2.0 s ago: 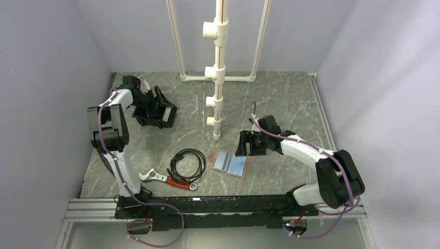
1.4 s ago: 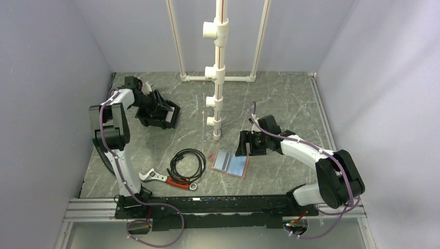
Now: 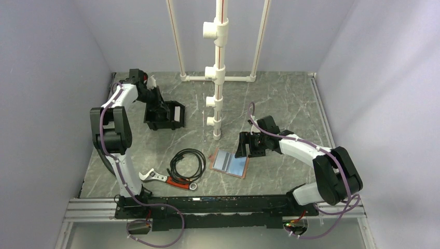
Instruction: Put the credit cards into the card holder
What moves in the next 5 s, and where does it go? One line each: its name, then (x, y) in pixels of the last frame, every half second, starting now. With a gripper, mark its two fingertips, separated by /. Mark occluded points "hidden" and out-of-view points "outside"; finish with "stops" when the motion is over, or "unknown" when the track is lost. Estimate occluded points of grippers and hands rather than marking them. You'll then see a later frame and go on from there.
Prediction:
black credit card: hidden hidden (171, 86) (193, 116) (215, 146) (230, 166) (235, 171) (234, 171) (233, 169) stops
robot's left gripper: (170, 111)/(170, 111) (167, 105)/(167, 105) (169, 86)/(169, 86) (206, 153)/(206, 153) (219, 154)/(219, 154) (213, 155)/(216, 154) (221, 164)/(221, 164) stops
robot's right gripper: (236, 156)/(248, 156) (236, 156)/(248, 156) (238, 144)/(249, 147) (223, 153)/(229, 157) (224, 155)/(225, 157) (233, 163)/(234, 163) (236, 171)/(236, 171) (235, 170)/(235, 170) (234, 168)/(234, 168) stops

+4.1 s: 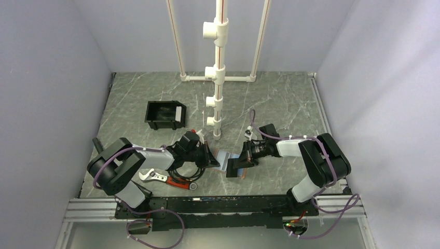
black credit card: (232, 168) (234, 166) (233, 166) (232, 166) (232, 164) stops
robot's right gripper: (234, 167)/(234, 167) (235, 165)/(235, 165) (235, 166)/(235, 166) (234, 166)/(234, 166) (233, 162)/(233, 162) (234, 161)/(234, 161) (232, 156)/(232, 156) (233, 158)/(233, 158) stops

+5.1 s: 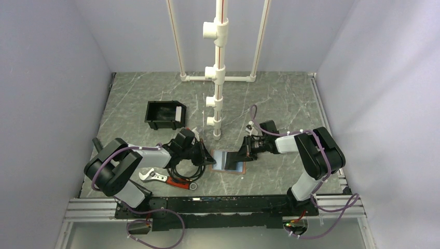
black credit card: (232, 161) (230, 160) (229, 161) (226, 160) (223, 159) stops
robot's left gripper: (215, 161)/(215, 161) (215, 161)/(215, 161) (215, 161)/(215, 161) (215, 161)/(215, 161) (214, 162)/(214, 162) (211, 159)/(211, 159) (212, 158)/(212, 158) (205, 152)/(207, 152) (173, 126)/(185, 119) (163, 112)/(177, 105) (172, 114)/(184, 107)
robot's right gripper: (233, 160)/(233, 160) (230, 160)/(231, 160) (229, 161)/(229, 161) (227, 159)/(227, 160) (230, 160)/(235, 161) (229, 162)/(230, 162) (223, 161)/(224, 161) (228, 155)/(232, 155) (230, 160)/(232, 160) (232, 155)/(235, 155) (234, 155)/(236, 155)

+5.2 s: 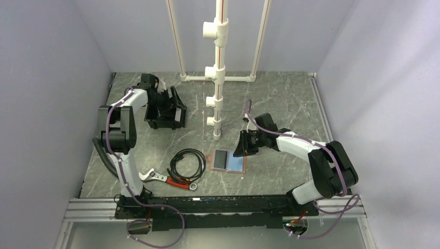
silver credit card with black stripe: hidden hidden hidden hidden (190, 150) (203, 156) (223, 165) (225, 163) (227, 162) (225, 163) (223, 164)
robot's left gripper: (175, 115)/(186, 108) (179, 113)/(184, 109) (179, 111)/(181, 110) (168, 107)/(168, 107) (171, 112)/(171, 112) (212, 162)/(212, 162) (222, 161)/(222, 161) (222, 159)/(222, 159) (224, 157)/(224, 157) (222, 157)/(222, 157) (221, 159)/(221, 159)
robot's right gripper: (234, 155)/(236, 155) (234, 155)/(236, 155) (234, 155)/(236, 155) (234, 155)/(236, 155) (234, 158)/(236, 158) (237, 164)/(237, 164) stops

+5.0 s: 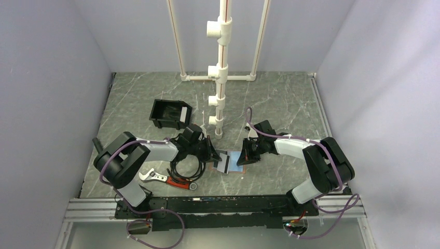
silver credit card with black stripe: (223, 164) (224, 163) (225, 162) (225, 162) (226, 163) (226, 162) (227, 161) (227, 160) (229, 160) (231, 161) (233, 162)
robot's left gripper: (221, 159)/(221, 159) (224, 157)/(224, 157) (222, 157)/(222, 157) (222, 160)/(222, 160) (224, 159)/(224, 159) (219, 157)/(219, 157) (221, 159)/(221, 159) (224, 155)/(224, 155) (226, 156)/(226, 156) (228, 157)/(228, 157) (229, 158)/(230, 158)

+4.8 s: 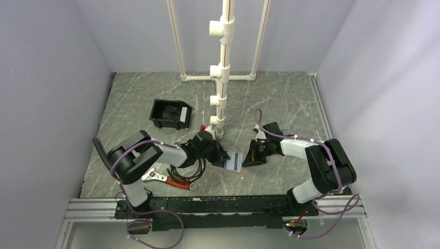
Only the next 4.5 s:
robot's left gripper: (229, 158)/(229, 158) (229, 159)/(233, 158) (221, 162)/(228, 160) (200, 156)/(214, 152) (201, 157)/(208, 156) (204, 156)/(204, 156) (217, 160)/(217, 160) (217, 162)/(221, 161) (205, 159)/(213, 158) (204, 153)/(215, 152)
robot's right gripper: (243, 165)/(243, 165) (242, 165)/(242, 165) (242, 165)/(242, 165) (243, 161)/(247, 162) (240, 158)/(245, 160) (238, 157)/(241, 159) (232, 154)/(235, 155) (221, 154)/(225, 156) (220, 156)/(223, 158) (220, 158)/(221, 159)

